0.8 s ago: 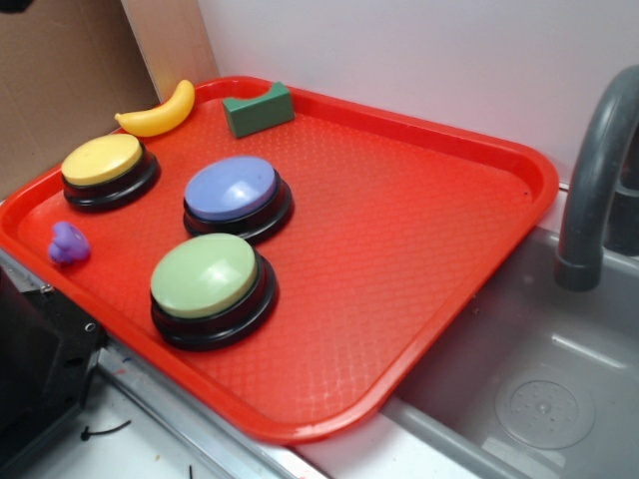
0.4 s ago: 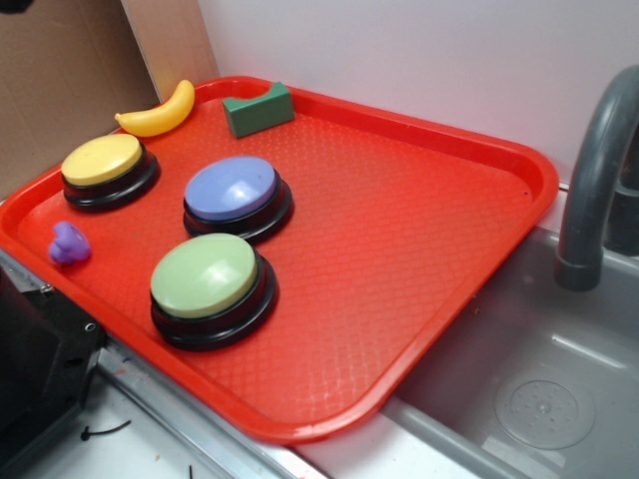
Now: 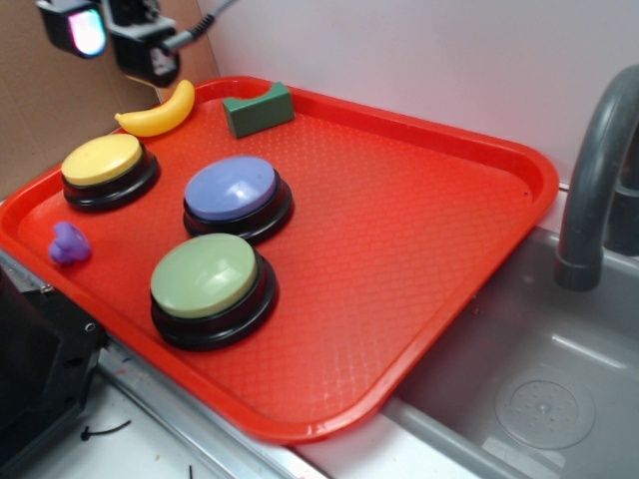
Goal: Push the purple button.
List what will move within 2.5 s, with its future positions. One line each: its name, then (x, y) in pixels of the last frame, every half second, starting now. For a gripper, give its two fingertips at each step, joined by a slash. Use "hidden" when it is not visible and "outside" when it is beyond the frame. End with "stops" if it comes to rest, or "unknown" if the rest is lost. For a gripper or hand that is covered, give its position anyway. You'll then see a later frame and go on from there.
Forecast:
robot's right gripper: (106, 61)/(167, 81) (189, 160)/(251, 176) (193, 185)/(254, 202) (165, 135)/(227, 153) (155, 118)/(217, 137) (131, 92)/(195, 112)

